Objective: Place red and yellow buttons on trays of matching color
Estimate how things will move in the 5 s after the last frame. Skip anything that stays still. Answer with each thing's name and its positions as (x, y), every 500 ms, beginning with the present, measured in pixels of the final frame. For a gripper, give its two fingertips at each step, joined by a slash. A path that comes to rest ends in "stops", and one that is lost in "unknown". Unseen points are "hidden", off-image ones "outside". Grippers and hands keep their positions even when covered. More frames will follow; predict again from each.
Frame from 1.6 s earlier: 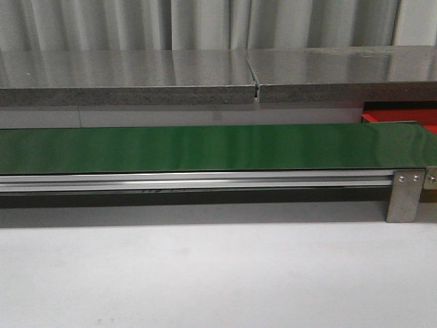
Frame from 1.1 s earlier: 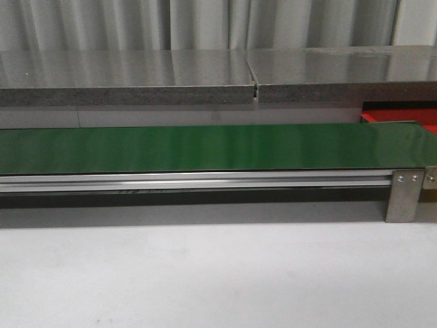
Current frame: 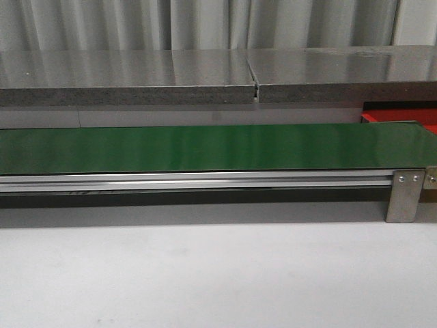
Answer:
red push button: hidden hidden hidden hidden (1, 140) (10, 136) (21, 131) (40, 128) (59, 128) (80, 127) (102, 127)

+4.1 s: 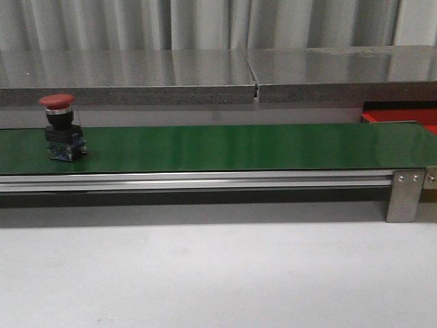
red push button: (63, 128) (85, 127) (106, 127) (128, 126) (149, 126) (170, 126) (192, 126) (214, 125) (236, 125) (258, 124) (278, 124)
yellow push button: hidden hidden hidden hidden hidden hidden hidden hidden hidden (14, 125) (31, 125)

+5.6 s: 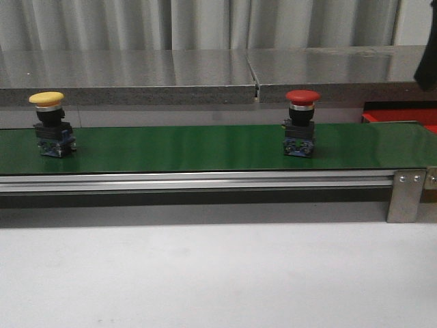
red push button: (301, 124) (324, 117) (347, 111) (399, 68) hidden hidden hidden hidden hidden hidden hidden
yellow push button: (53, 124) (74, 124) (96, 123) (118, 123) (139, 123) (158, 122) (178, 122) (198, 122) (221, 121) (242, 121) (263, 121)
robot's right gripper: outside (335, 94)/(380, 90) (333, 107)/(357, 105) (399, 47)/(425, 47) outside outside outside outside (405, 46)/outside (331, 101)/(374, 92) (297, 106)/(337, 101)

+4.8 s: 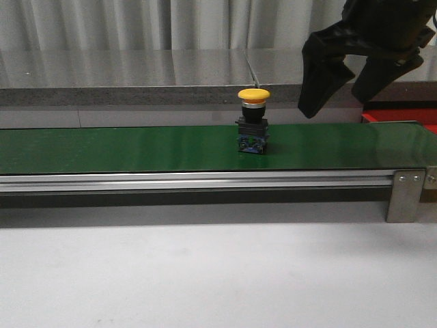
yellow push button: (253, 121) (273, 121) (294, 121) (357, 78) hidden hidden hidden hidden hidden hidden hidden
robot's right gripper: (316, 102)/(358, 95) (281, 104)/(319, 101) (282, 113)/(301, 109) (342, 67)/(363, 66) outside outside outside outside outside outside outside

